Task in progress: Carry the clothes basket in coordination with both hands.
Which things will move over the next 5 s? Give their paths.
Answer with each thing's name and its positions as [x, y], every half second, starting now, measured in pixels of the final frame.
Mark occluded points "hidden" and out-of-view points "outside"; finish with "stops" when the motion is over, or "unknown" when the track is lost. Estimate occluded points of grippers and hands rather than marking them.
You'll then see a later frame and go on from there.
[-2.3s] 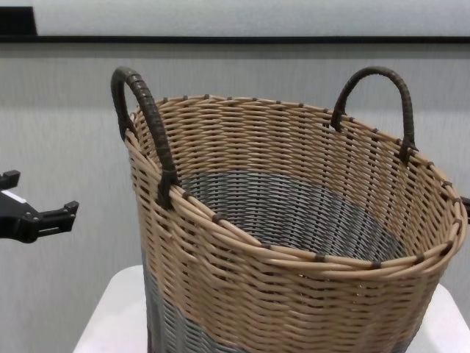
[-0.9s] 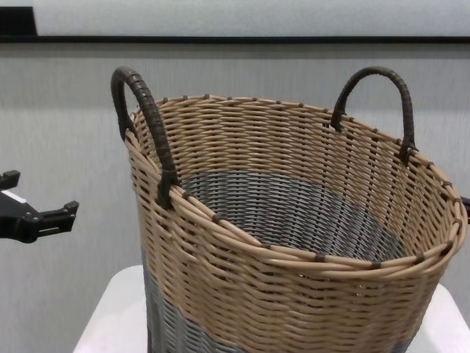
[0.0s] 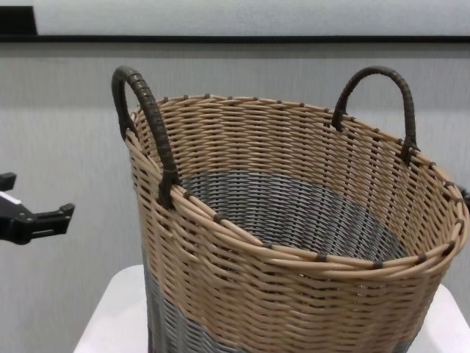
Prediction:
woven clothes basket: [289, 228] [289, 228] [289, 228] [289, 228] [289, 228] [289, 228] [289, 228] [287, 228] [283, 227] [274, 225] [266, 224]
robot's left gripper: [33, 184] [9, 163] [38, 86] [20, 78] [42, 77] [83, 78] [125, 89] [132, 89] [111, 97] [76, 99] [50, 98]
robot's right gripper: outside outside outside [464, 114] [454, 115] [444, 92] [422, 88] [410, 96] [407, 95] [401, 100] [402, 103]

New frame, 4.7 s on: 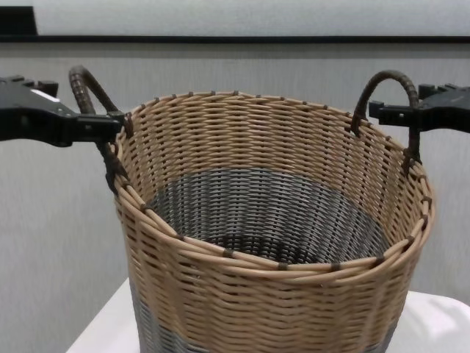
robot's left gripper: [70, 99] [53, 100] [100, 104] [83, 108] stops
robot's right gripper: [398, 102] [405, 104] [412, 102] stops

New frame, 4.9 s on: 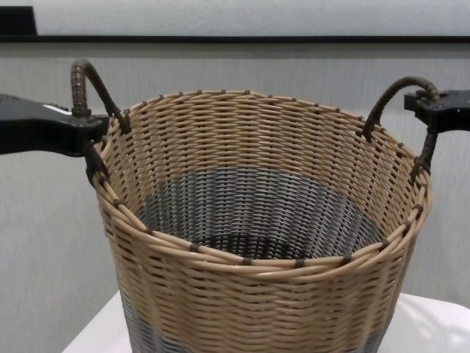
woven clothes basket: [261, 222] [261, 221] [255, 213] [253, 200] [251, 192] stops
white rounded table: [282, 320] [282, 320] [282, 320] [282, 320] [282, 320] [282, 320] [287, 320] [339, 319] [393, 322] [437, 328] hidden
robot's left gripper: [85, 107] [85, 106] [70, 82] [83, 33] [73, 27] [75, 29] stops
robot's right gripper: [416, 101] [416, 102] [410, 82] [412, 57] [417, 49] [415, 51] stops

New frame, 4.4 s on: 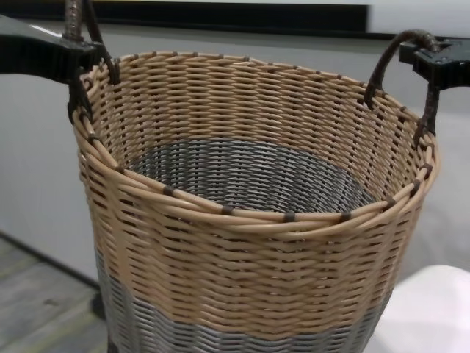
woven clothes basket: [251, 195] [251, 195] [251, 194] [250, 194] [251, 194] [251, 194] [251, 194] [252, 195] [245, 200] [233, 205] [223, 213]
robot's left gripper: [77, 29] [78, 29] [77, 29] [77, 29] [77, 29] [77, 29] [78, 29] [78, 30] [78, 39] [68, 51] [62, 71]
robot's right gripper: [413, 52] [413, 52] [413, 52] [413, 52] [413, 52] [413, 52] [413, 52] [413, 52] [403, 61] [392, 74] [380, 92]

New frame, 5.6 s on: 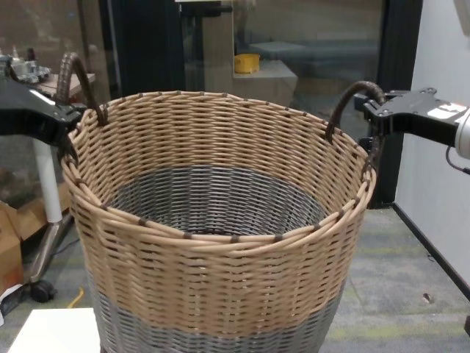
woven clothes basket: [217, 221] [210, 231] [202, 238] [196, 242] [192, 246] stops
robot's left gripper: [67, 93] [60, 111] [46, 130] [40, 146] [37, 161] [36, 167] [37, 166] stops
robot's right gripper: [364, 103] [358, 117] [351, 130] [342, 140] [334, 147] [330, 154] stops

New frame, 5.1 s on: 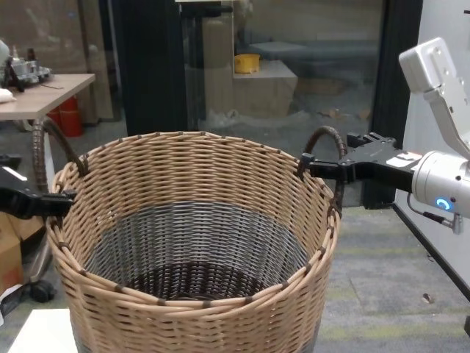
woven clothes basket: [193, 247] [193, 247] [193, 247] [193, 247] [193, 247] [193, 247] [193, 247] [176, 248] [119, 251] [48, 257] [15, 268]
robot's left gripper: [40, 163] [36, 157] [7, 143] [4, 72] outside [15, 12] [14, 18] stops
robot's right gripper: [329, 153] [335, 140] [341, 125] [353, 76] [363, 31] [360, 38] [357, 41] stops

